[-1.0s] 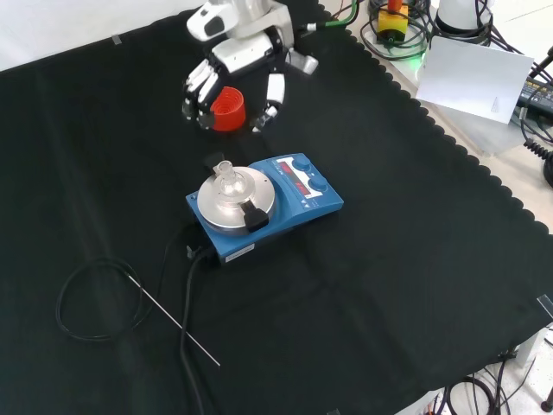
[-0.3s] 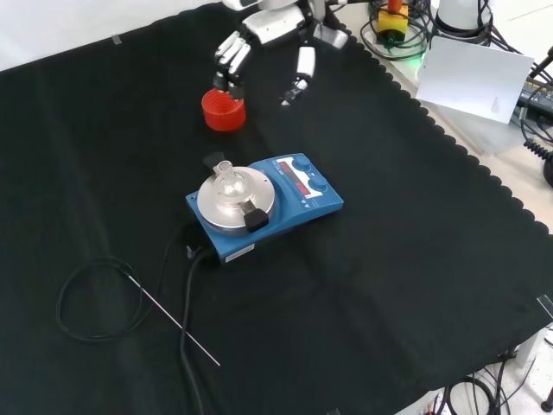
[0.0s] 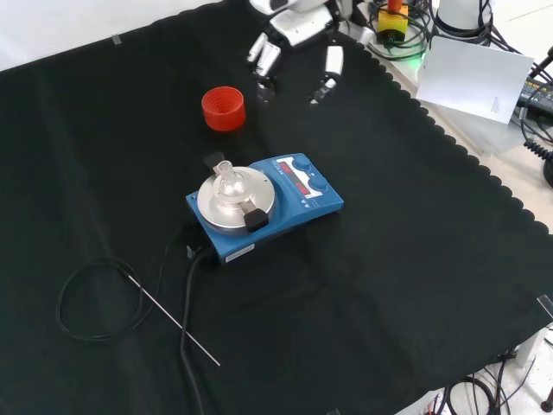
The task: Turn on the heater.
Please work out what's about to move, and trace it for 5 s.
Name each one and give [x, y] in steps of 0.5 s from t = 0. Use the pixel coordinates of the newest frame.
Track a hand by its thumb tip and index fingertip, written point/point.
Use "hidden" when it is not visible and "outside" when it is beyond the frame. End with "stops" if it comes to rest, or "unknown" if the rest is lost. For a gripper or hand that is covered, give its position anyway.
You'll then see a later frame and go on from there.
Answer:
white robot hand: [314, 103]/[266, 97] [335, 110]/[291, 112] [350, 119]/[307, 132] [356, 130]/[312, 150] [361, 139]/[318, 165] [359, 145]/[316, 171] [354, 145]/[312, 172] [353, 145]/[311, 173] [354, 147]/[313, 175] stops

